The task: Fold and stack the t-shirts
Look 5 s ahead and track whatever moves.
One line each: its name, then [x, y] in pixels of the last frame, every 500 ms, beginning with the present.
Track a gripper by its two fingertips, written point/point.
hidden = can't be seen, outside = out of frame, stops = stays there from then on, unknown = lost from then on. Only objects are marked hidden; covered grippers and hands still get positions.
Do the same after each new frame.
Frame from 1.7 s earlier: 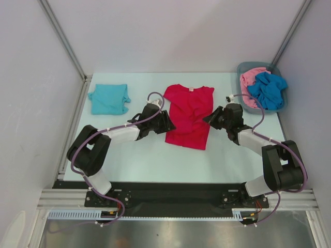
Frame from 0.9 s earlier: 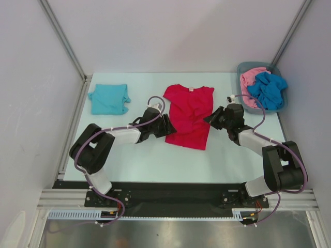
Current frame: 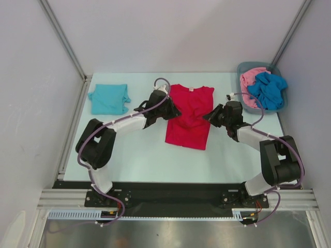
robot's left gripper: [181, 114]/[181, 114] [181, 111]/[182, 111] [171, 109]/[185, 105] [165, 130]/[179, 126] [160, 141]/[173, 138] [164, 139]/[176, 135] [167, 137]/[179, 133] [170, 137]/[173, 136] [170, 139]/[170, 139] [173, 150]/[173, 150] [172, 135]/[172, 135]
robot's right gripper: [204, 117]/[204, 117] [204, 108]/[204, 108] [205, 106]/[207, 108] [202, 121]/[205, 123] [209, 147]/[212, 149] [205, 146]/[210, 150] [198, 140]/[202, 144] [197, 138]/[200, 141] [200, 138]/[200, 138] [202, 139]/[202, 139] [203, 133]/[203, 133]

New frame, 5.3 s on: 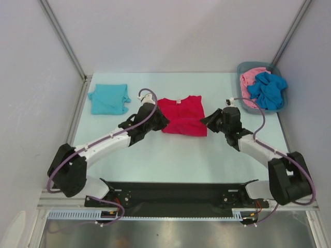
red t-shirt: [183, 117] [182, 109] [181, 108] stops
robot's left gripper: [168, 121]/[168, 121] [165, 101]/[165, 101] [162, 99]/[162, 99] [160, 96]/[162, 95] [154, 100]/[167, 95] [152, 115]/[165, 109] [156, 124]/[168, 117] [160, 122]/[171, 116] [162, 112]/[172, 105] stops
robot's right gripper: [202, 121]/[202, 121] [196, 91]/[196, 91] [194, 95]/[194, 95] [192, 91]/[194, 92] [192, 88]/[196, 91] [198, 97]/[202, 100] [204, 119]/[210, 125] [200, 117]/[206, 123] [199, 107]/[203, 113] [195, 100]/[200, 109] [195, 101]/[199, 110]

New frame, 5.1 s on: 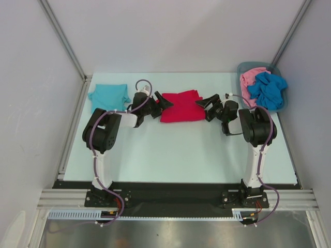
red t-shirt: [180, 107] [180, 105] [178, 105] [178, 105] [173, 98] [151, 93] [131, 96] [123, 100] [130, 94] [150, 85] [142, 68]
robot's left gripper: [165, 111]/[173, 104] [163, 107]/[173, 100] [162, 109]/[169, 106] [166, 108]/[166, 108] [161, 96]/[161, 96] [135, 90]/[135, 90] [109, 92]/[109, 92] [105, 91]/[105, 91] [110, 89]/[110, 89] [144, 88]/[144, 88] [127, 59]/[127, 59]
robot's right gripper: [196, 102]/[199, 110] [190, 98]/[196, 107] [186, 103]/[192, 109] [191, 111]/[191, 111] [185, 95]/[185, 95] [163, 95]/[163, 95] [139, 93]/[139, 93] [133, 97]/[133, 97] [138, 96]/[138, 96] [161, 92]/[161, 92] [157, 64]/[157, 64]

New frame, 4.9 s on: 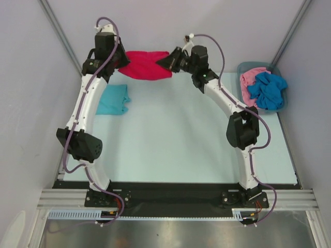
red t-shirt: [146, 65] [120, 86] [116, 98] [120, 108] [118, 115] stops
robot's left gripper: [127, 59]/[127, 59] [101, 77]/[101, 77] [98, 92]/[98, 92] [104, 110]/[104, 110] [94, 112]/[104, 107] [90, 117]/[105, 108] [97, 121]/[110, 111] [97, 119]/[109, 109] [93, 127]/[105, 116] [88, 127]/[98, 115] [91, 130]/[101, 119]
robot's right gripper: [157, 64]/[157, 64] [132, 85]/[132, 85] [128, 98]/[128, 98] [133, 110]/[133, 110] [133, 115]/[133, 115] [134, 114]/[138, 117] [148, 100]/[154, 104] [144, 101]/[149, 104] [147, 104]/[152, 107] [150, 102]/[155, 105] [153, 101]/[157, 105]

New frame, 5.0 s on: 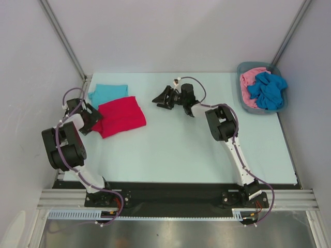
robot's left gripper: [91, 130]/[101, 119] [97, 124]/[106, 113] [97, 123]/[106, 112] [97, 125]/[107, 114] [95, 129]/[105, 117] [97, 133]/[107, 121] [99, 130]/[110, 118] [101, 125]/[111, 114] [104, 124]/[113, 113] [103, 119]/[112, 108] [104, 117]/[111, 108]
robot's right gripper: [153, 101]/[157, 105] [152, 101]/[157, 104] [146, 102]/[150, 106] [146, 103]/[151, 106] [147, 101]/[152, 105] [148, 102]/[152, 106] [137, 105]/[141, 108] [129, 114]/[134, 116] [131, 103]/[137, 107] [132, 98]/[137, 102] [135, 106]/[135, 106]

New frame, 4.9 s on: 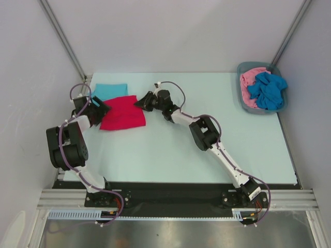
red t-shirt: [122, 113] [122, 112] [118, 102] [115, 101] [112, 106] [111, 108] stops
robot's left gripper: [103, 118]/[111, 108] [107, 112]/[108, 111] [102, 94]/[103, 93] [97, 91]/[98, 91] [96, 96]/[97, 95] [85, 111]/[94, 101] [81, 105]/[90, 95] [133, 89]/[145, 84] [176, 104]/[189, 104] [171, 123]/[184, 125] [164, 111]/[179, 112]
robot's right gripper: [134, 105]/[135, 106] [135, 106]/[135, 106] [133, 94]/[133, 94] [130, 96]/[130, 96] [129, 102]/[129, 102] [132, 102]/[135, 106] [136, 100]/[141, 103] [160, 82]/[168, 84] [197, 103]/[207, 106] [220, 113]/[230, 117] [213, 110]/[225, 115]

